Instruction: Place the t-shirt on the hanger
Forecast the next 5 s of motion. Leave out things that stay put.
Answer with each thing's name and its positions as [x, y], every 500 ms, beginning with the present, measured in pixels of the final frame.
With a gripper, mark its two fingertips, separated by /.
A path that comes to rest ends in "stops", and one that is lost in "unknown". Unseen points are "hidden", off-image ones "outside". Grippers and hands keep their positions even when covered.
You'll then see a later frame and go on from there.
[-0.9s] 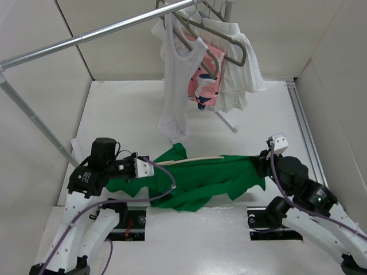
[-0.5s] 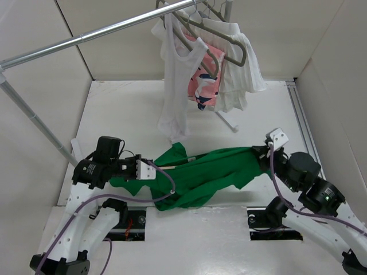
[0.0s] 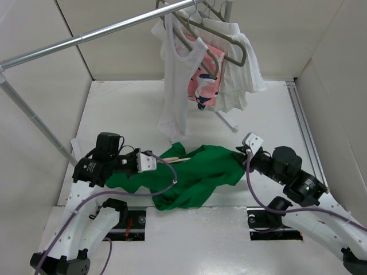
green t-shirt: [181, 175] [178, 176] [177, 177] [179, 176] [194, 170] [185, 163] [158, 116] [166, 78] [167, 70] [171, 74] [174, 80]
beige wooden hanger: [181, 160] [179, 159] [177, 159] [179, 154] [193, 143] [185, 134] [162, 71] [172, 33] [173, 29] [175, 33] [176, 37]
robot's left gripper: [150, 164]/[151, 166] [153, 162]/[153, 164] [154, 162]/[154, 164] [153, 159]/[153, 161] [142, 139]/[147, 154] [138, 126]/[151, 152] [116, 122]/[141, 146] [114, 126]/[140, 148] [114, 129]/[139, 149] [114, 131]/[139, 151] [116, 135]/[140, 156]
robot's right gripper: [230, 154]/[235, 148] [210, 150]/[218, 127] [186, 162]/[185, 149] [183, 157]/[183, 156] [213, 149]/[214, 148] [205, 141]/[206, 140] [178, 87]/[179, 86] [182, 51]/[183, 51] [177, 43]/[178, 43] [177, 57]/[188, 51] [206, 93]/[223, 80]

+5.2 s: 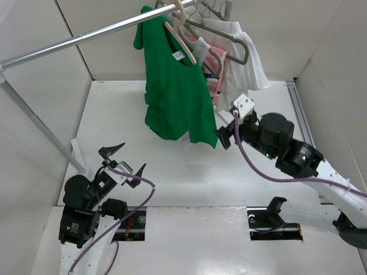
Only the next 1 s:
robot's right gripper: [214, 128]/[231, 112] [233, 180]/[251, 172] [240, 182]/[259, 177]

